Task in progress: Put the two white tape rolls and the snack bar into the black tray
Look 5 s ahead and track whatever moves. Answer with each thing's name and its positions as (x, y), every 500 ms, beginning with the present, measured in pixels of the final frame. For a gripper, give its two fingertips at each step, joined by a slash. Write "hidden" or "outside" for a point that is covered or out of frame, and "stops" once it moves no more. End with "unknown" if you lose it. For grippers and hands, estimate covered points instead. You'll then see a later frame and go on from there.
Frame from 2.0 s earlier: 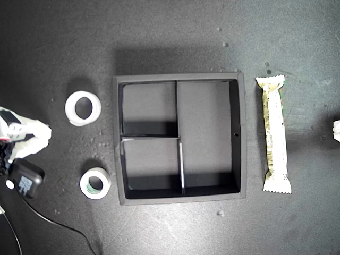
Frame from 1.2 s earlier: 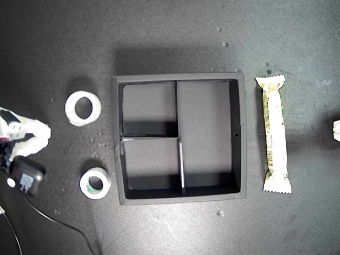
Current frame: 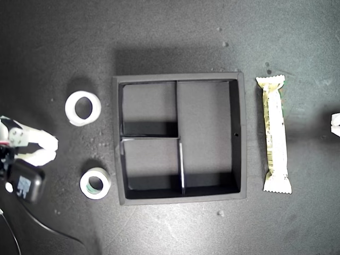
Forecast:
wide white tape roll: (83, 108) (83, 108) (83, 108) (83, 108) (75, 104) (88, 100) (125, 103) (151, 106) (154, 103) (152, 104) (150, 105)
yellow-green wrapped snack bar: (275, 134) (275, 134) (275, 134) (275, 134) (275, 134) (276, 134) (277, 151) (259, 177) (233, 174) (225, 160) (217, 147)
left gripper: (57, 145)/(54, 155) (67, 123)/(60, 141) (78, 112)/(67, 133) (85, 108)/(72, 129) (76, 106)/(70, 122) (90, 104)/(85, 117) (133, 107)/(124, 119) (161, 110)/(152, 122) (153, 115)/(143, 130) (129, 140)/(118, 155) (105, 165)/(93, 180)
right gripper: (331, 121)/(331, 129) (325, 110)/(327, 134) (307, 121)/(317, 146) (293, 136)/(310, 153) (272, 135)/(297, 152) (260, 136)/(283, 146) (259, 158)/(280, 163) (240, 190)/(263, 192) (230, 182)/(252, 184) (264, 154)/(278, 158) (297, 126)/(304, 131)

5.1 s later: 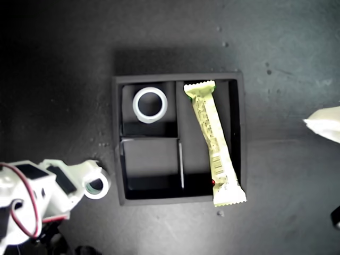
white tape roll with green core: (95, 183) (95, 183) (95, 183) (93, 183) (90, 180) (106, 176) (121, 175) (137, 175) (140, 175) stops
left gripper: (100, 171)/(88, 185) (103, 167)/(85, 190) (98, 189)/(85, 201) (97, 186)/(89, 197) (92, 183)/(86, 193) (109, 177)/(100, 190) (130, 172)/(118, 190) (151, 168)/(136, 189) (103, 157)/(92, 172) (49, 135)/(44, 146) (45, 129)/(42, 139)
right gripper: (304, 121)/(309, 126) outside outside outside (334, 128)/(335, 136) (327, 125)/(328, 134) (327, 126)/(327, 135) (326, 126)/(327, 135) (327, 121)/(328, 130) (331, 118)/(333, 132) (332, 118)/(335, 133)

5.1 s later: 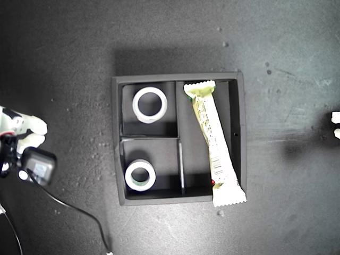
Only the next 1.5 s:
left gripper: (46, 129)/(43, 139) (49, 133)/(47, 143) (49, 137)/(46, 146) (49, 137)/(46, 146)

